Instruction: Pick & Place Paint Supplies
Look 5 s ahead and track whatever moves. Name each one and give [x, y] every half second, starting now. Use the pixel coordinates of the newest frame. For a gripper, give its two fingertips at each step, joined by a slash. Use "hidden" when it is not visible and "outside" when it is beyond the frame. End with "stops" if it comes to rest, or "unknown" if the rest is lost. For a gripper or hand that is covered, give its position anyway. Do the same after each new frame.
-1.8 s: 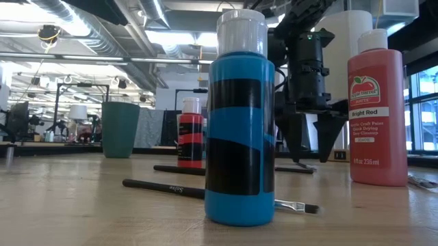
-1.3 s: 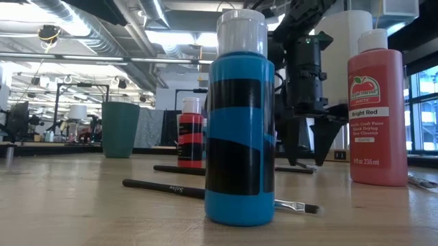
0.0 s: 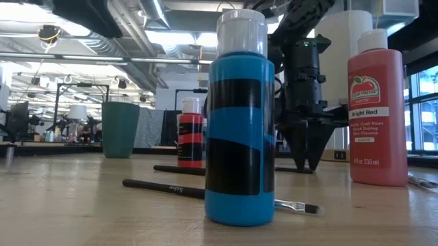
thin black paintbrush: [303, 165] [303, 165] [302, 166] [307, 156] [311, 146] [314, 138] hidden hidden hidden hidden [171, 0]
robot's left gripper: [122, 37]/[114, 38] [123, 39]/[116, 41] [122, 40]/[116, 41] [122, 40]/[116, 41] [123, 39]/[116, 41] [119, 42]/[112, 42] [109, 45]/[93, 43] [143, 11]/[134, 18] outside/[139, 3] outside outside
robot's right gripper: [305, 173]/[316, 173] [307, 173]/[313, 173] [312, 173]/[312, 173] [317, 172]/[317, 172] [324, 164]/[324, 164] [316, 134]/[316, 134] [287, 77]/[287, 77] [239, 42]/[239, 42] [219, 29]/[219, 29] [198, 4]/[198, 4] outside

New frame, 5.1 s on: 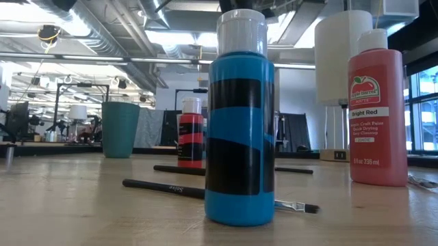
thin black paintbrush: [171, 0] [171, 0] [171, 0] [171, 0] [171, 0] [171, 0] [171, 0] [170, 1] [165, 4] [148, 12] [129, 16]
robot's left gripper: outside outside outside/[155, 8] [179, 6]/[167, 26] [181, 2]/[170, 23] outside/[168, 16] [175, 0]/[170, 11] [173, 5]/[172, 6] [167, 10]/[166, 11] [145, 25]/[145, 25] [136, 28]/[136, 28]
robot's right gripper: outside outside outside outside outside outside outside outside outside/[193, 12] [263, 32]/[265, 39] [280, 32]/[283, 31]

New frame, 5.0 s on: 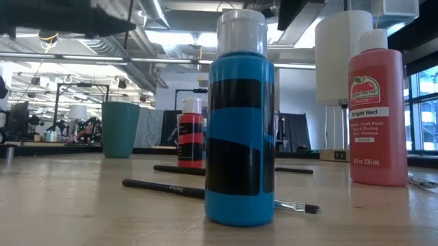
thin black paintbrush: [129, 16] [117, 31] [120, 41] [122, 32] [118, 11] [124, 3] [128, 5] hidden hidden hidden hidden
robot's left gripper: [136, 28]/[136, 28] [124, 43]/[125, 43] [123, 59]/[124, 59] [130, 41]/[130, 41] [129, 22]/[129, 21] [135, 4]/[135, 3] [136, 4]/[136, 3] outside outside outside outside
robot's right gripper: [280, 32]/[283, 31] [280, 51]/[282, 47] [275, 56]/[278, 50] [271, 60]/[274, 54] [228, 42]/[234, 38] outside/[174, 1] outside outside outside outside outside

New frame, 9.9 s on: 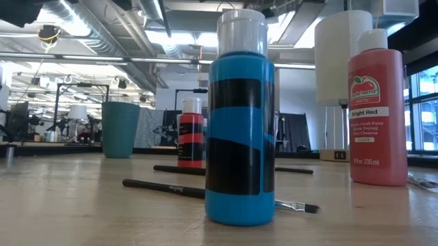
thin black paintbrush: [161, 3] [161, 3] [164, 7] [149, 24] [136, 58] [129, 84] [126, 98] [124, 114] hidden hidden hidden
robot's left gripper: outside outside outside [152, 5]/[152, 4] [136, 49]/[136, 49] [132, 74]/[132, 74] [131, 81]/[133, 80] [133, 76]/[139, 73] [155, 28]/[155, 21] [87, 6]/outside [34, 36]/[8, 12]
robot's right gripper: outside outside outside/[159, 0] [214, 22]/[226, 23] [264, 0]/outside [267, 8]/[283, 3] [267, 8]/[283, 2] [267, 8]/[283, 2] [268, 10]/[283, 5] [268, 18]/[283, 12] [268, 34]/[283, 26]

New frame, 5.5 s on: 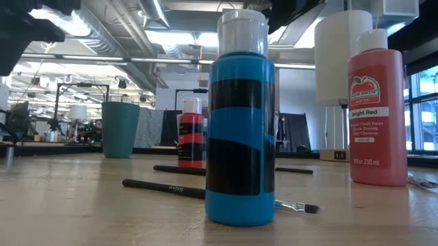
robot's left gripper: [5, 76]/outside [1, 82]/outside outside outside outside outside outside outside outside outside outside

